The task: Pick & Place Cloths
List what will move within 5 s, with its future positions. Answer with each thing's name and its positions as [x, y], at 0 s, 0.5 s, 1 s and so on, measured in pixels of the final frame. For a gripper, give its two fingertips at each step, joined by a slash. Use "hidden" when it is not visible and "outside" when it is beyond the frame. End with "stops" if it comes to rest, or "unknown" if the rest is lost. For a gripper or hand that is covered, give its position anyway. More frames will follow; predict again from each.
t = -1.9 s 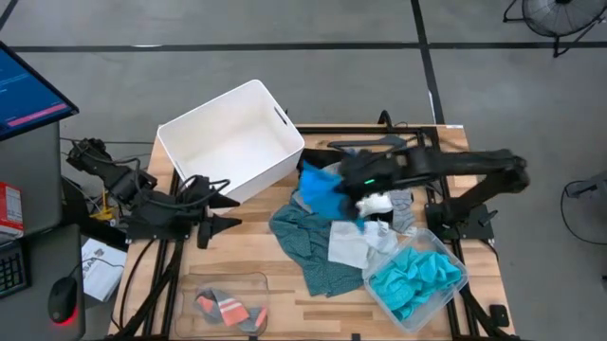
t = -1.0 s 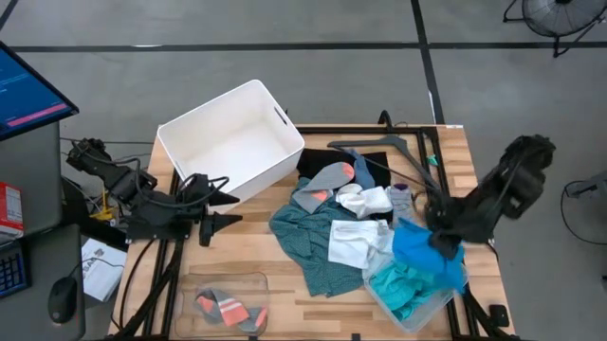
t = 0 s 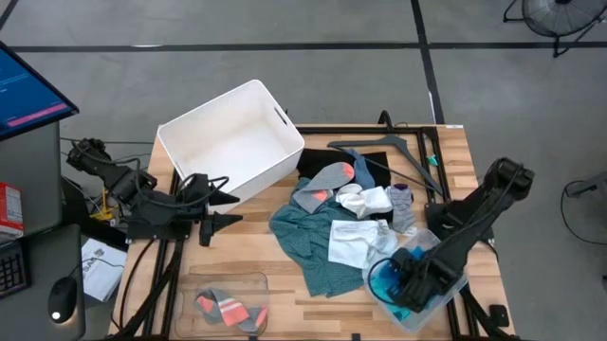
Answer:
robot's left gripper: [241, 201]/[243, 216] [241, 199]/[244, 215] [240, 192]/[245, 207] [262, 193]/[266, 210] [303, 183]/[308, 199] [308, 186]/[314, 203] [307, 189]/[313, 204] [309, 199]/[310, 200] [306, 179]/[306, 180] [312, 190]/[316, 202] [307, 188]/[315, 201]

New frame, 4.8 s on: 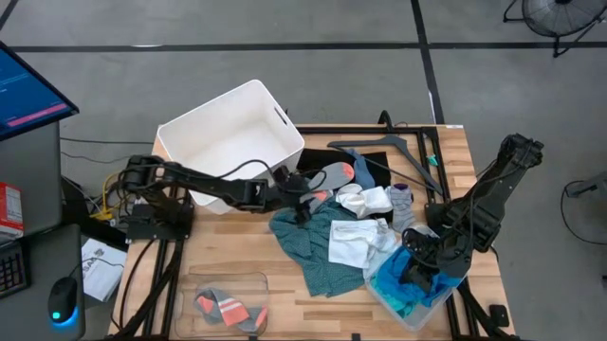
gray and pink sock: [324, 186] [324, 186] [318, 191] [274, 248] [237, 292] [230, 301] [229, 305] stops
robot's left gripper: [307, 181]/[314, 196] [307, 198]/[311, 204] [312, 201]/[312, 201] [273, 231]/[273, 231] [226, 283]/[226, 283] [221, 280]/[221, 280] [222, 301]/[222, 301] [229, 300]/[229, 303] [239, 285]/[242, 301] [249, 262]/[253, 275] [253, 220]/[257, 233]
robot's right gripper: [399, 282]/[402, 275] [398, 283]/[401, 276] [398, 284]/[401, 277] [397, 282]/[399, 276] [392, 275]/[394, 269] [387, 268]/[390, 262] [379, 265]/[381, 260] [355, 228]/[356, 219] [343, 205]/[348, 187] [320, 215]/[324, 196] [321, 211]/[321, 210]

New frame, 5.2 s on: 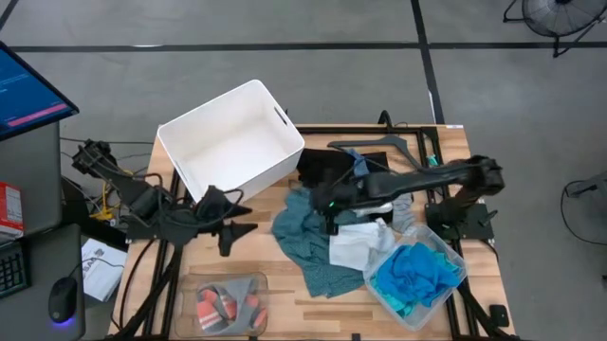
dark teal patterned shirt: [319, 241] [321, 222] [324, 213] [329, 213] [293, 177] [241, 128] [193, 83] [213, 94] [229, 133] [238, 152] [247, 157]
white folded cloth: [361, 245] [360, 243] [361, 243] [363, 245] [358, 244] [351, 242] [345, 241] stops
robot's left gripper: [254, 209]/[259, 223] [279, 170]/[291, 191] [318, 171]/[326, 192] [336, 186]/[329, 208] [329, 193]/[329, 193] [264, 123]/[264, 123] [172, 35]/[172, 35] [217, 47]/[217, 47] [239, 121]/[239, 121] [243, 144]/[249, 150] [240, 164]/[251, 173]
robot's right gripper: [314, 203]/[314, 203] [316, 165]/[316, 165] [308, 163]/[308, 162] [304, 163]/[304, 163] [306, 156]/[306, 155] [358, 115]/[359, 107] [347, 136]/[348, 127] [338, 144]/[340, 136] [345, 155]/[346, 147] [346, 168]/[348, 158] [355, 185]/[360, 173]

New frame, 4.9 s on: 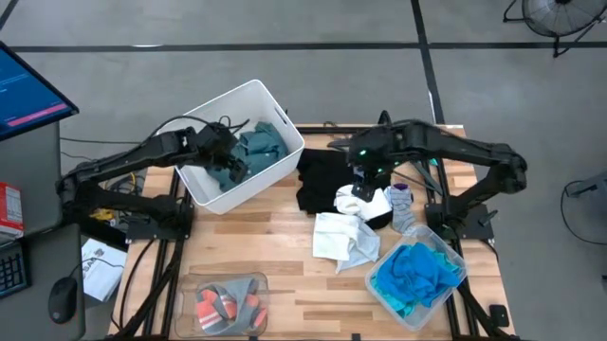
white sock: [362, 203] [362, 203] [361, 203] [357, 200] [346, 194] [337, 192] [327, 197] [292, 226] [250, 261] [227, 287] [217, 300]
robot's left gripper: [237, 160]/[248, 169] [250, 170]/[255, 180] [248, 156]/[252, 166] [258, 152]/[260, 164] [306, 162]/[309, 177] [329, 177]/[331, 195] [332, 174]/[335, 193] [333, 191]/[333, 192] [268, 230]/[268, 230] [233, 292]/[233, 292] [222, 305]/[222, 305]
robot's right gripper: [353, 183]/[358, 170] [373, 207]/[376, 195] [377, 206]/[378, 204] [364, 195]/[364, 195] [349, 180]/[349, 180] [337, 181]/[337, 181] [329, 181]/[329, 181] [329, 180]/[329, 180] [340, 175]/[340, 171] stops

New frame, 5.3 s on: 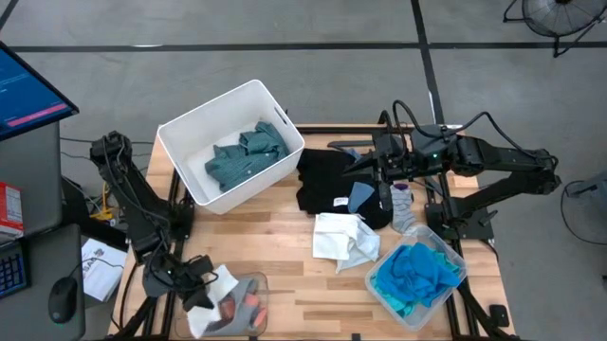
robot's left gripper: [212, 308]/[212, 308] [205, 319]/[206, 320] [217, 314]/[219, 317] [218, 308]/[226, 309] [204, 296]/[211, 297] [223, 283]/[226, 283] [224, 309]/[224, 309] [211, 315]/[211, 315] [215, 303]/[215, 303] [240, 234]/[240, 234] [250, 187]/[250, 188]
robot's right gripper: [343, 176]/[343, 173] [344, 179]/[344, 175] [344, 179]/[344, 175] [344, 178]/[344, 174] [348, 182]/[348, 179] [346, 184]/[347, 181] [339, 189]/[339, 186] [332, 189]/[333, 185] [332, 189]/[332, 186] [337, 191]/[338, 188] [381, 164]/[384, 162]

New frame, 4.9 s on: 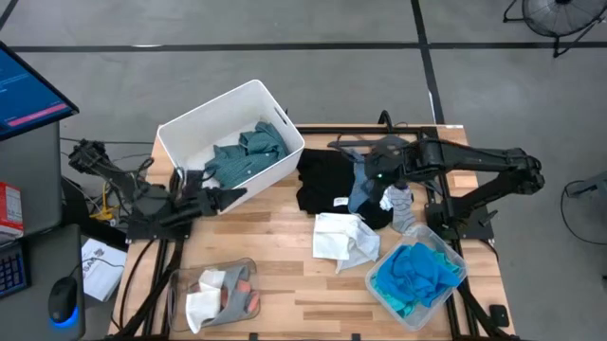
slate blue sock: [360, 183] [360, 184] [360, 184] [358, 182] [358, 183] [363, 192] [360, 200] [360, 201] [358, 201] [348, 202] [344, 206]
robot's left gripper: [247, 190]/[247, 190] [265, 187]/[263, 190] [267, 176]/[263, 181] [267, 176]/[263, 181] [267, 165]/[265, 174] [271, 164]/[271, 173] [273, 168]/[273, 178] [273, 168]/[273, 178] [275, 172]/[273, 185] [318, 180]/[319, 204] [335, 188]/[338, 212]
robot's right gripper: [373, 175]/[375, 172] [367, 161]/[377, 156] [356, 170]/[369, 165] [358, 182]/[359, 182] [357, 156]/[358, 155] [361, 185]/[365, 181] [353, 199]/[365, 188] [359, 198]/[367, 190] [362, 194]/[362, 194] [350, 191]/[350, 191] [344, 195]/[344, 195]

